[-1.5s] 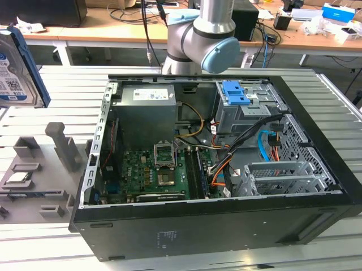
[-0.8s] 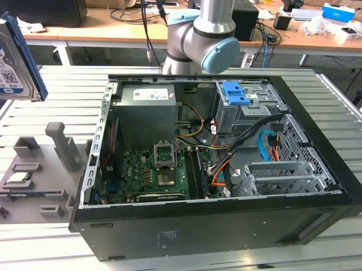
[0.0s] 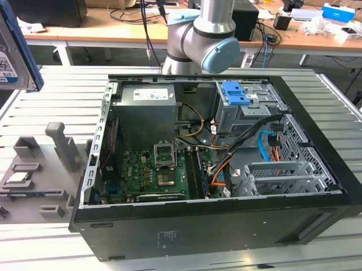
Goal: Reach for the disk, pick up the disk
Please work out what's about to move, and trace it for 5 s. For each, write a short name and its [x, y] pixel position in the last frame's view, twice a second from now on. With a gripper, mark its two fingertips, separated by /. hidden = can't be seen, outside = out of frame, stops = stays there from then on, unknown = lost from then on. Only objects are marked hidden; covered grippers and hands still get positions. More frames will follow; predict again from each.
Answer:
hard disk in blue caddy: [0, 49] [0, 48] [1, 46] [1, 45] [1, 43] [11, 43] [24, 43] [37, 43] [50, 43] [65, 43] [76, 43]
black two-finger gripper: outside outside outside outside outside outside outside [6, 24]/[11, 20] [21, 25]/[26, 21] [38, 26]/[42, 21] [51, 26]/[55, 21]

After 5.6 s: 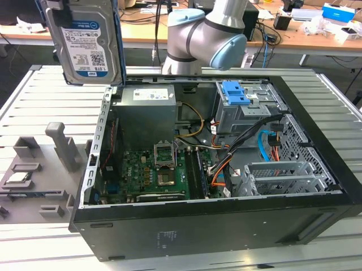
hard disk in blue caddy: [88, 43] [97, 43] [108, 43] [120, 43] [129, 43] [140, 43] [155, 43] [163, 43] [172, 43] [182, 44] [192, 44]
black two-finger gripper: [64, 26]/[67, 21] [75, 26]/[78, 22] [87, 27]/[90, 22] [102, 27]/[104, 22] [111, 27]/[113, 22] [123, 27]/[125, 23] [140, 28]/[141, 23] [148, 28]/[149, 23] [158, 28]/[159, 23] [169, 28]/[169, 24] [180, 29]/[180, 24]

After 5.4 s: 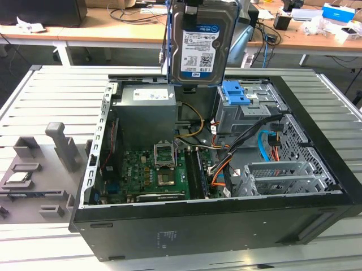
hard disk in blue caddy: [200, 44] [211, 44] [221, 45] [225, 45] [226, 45] [228, 47] [229, 50] [231, 52] [232, 54] [233, 56] [234, 58]
black two-finger gripper: [189, 29]/[188, 25] [201, 30]/[200, 25] [212, 30]/[211, 26] [217, 30]/[216, 26] [218, 30]/[217, 26] [220, 34]/[218, 29] [221, 36]/[220, 31] [222, 38]/[220, 33] [223, 41]/[221, 36] [224, 43]/[222, 38] [225, 46]/[223, 40]

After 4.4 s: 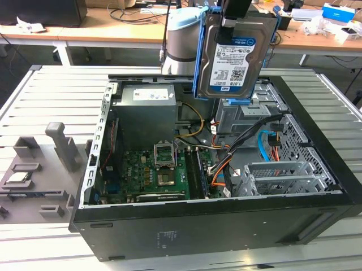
hard disk in blue caddy: [233, 56] [234, 58] [235, 60] [237, 63] [238, 66] [240, 69] [241, 71] [243, 74] [244, 77] [246, 80] [247, 83]
black two-finger gripper: [223, 43]/[222, 38] [225, 45]/[223, 40] [226, 48]/[224, 43] [227, 51]/[226, 46] [229, 54]/[227, 49] [230, 57]/[229, 51] [232, 59]/[230, 54] [233, 62]/[231, 56] [234, 66]/[232, 60] [236, 69]/[234, 63] [238, 72]/[235, 66]

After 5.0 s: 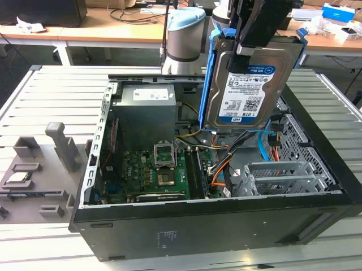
hard disk in blue caddy: [247, 83] [249, 86] [251, 90] [253, 94] [259, 97] [266, 101] [273, 104] [278, 104] [289, 104] [296, 105] [302, 106]
black two-finger gripper: [238, 72]/[235, 66] [239, 76]/[237, 69] [241, 80]/[239, 73] [243, 84]/[241, 77] [250, 88]/[248, 81] [258, 91]/[255, 84] [265, 95]/[261, 88] [271, 95]/[267, 88] [282, 95]/[278, 88] [290, 96]/[286, 88] [297, 97]/[293, 89]

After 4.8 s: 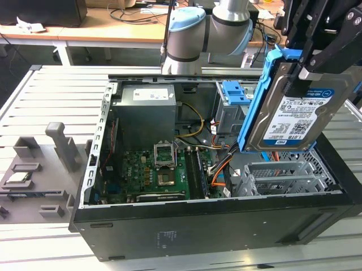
hard disk in blue caddy: [300, 105] [304, 106] [308, 108] [309, 111] [311, 114] [311, 118] [310, 121] [310, 123] [308, 125] [307, 128] [305, 130]
black two-finger gripper: [295, 96]/[291, 89] [300, 97]/[295, 90] [303, 100]/[299, 92] [305, 103]/[301, 95] [307, 106]/[302, 99] [307, 110]/[303, 103] [306, 114]/[302, 107] [306, 116]/[301, 109] [305, 119]/[300, 111] [303, 122]/[298, 115] [301, 125]/[297, 118]

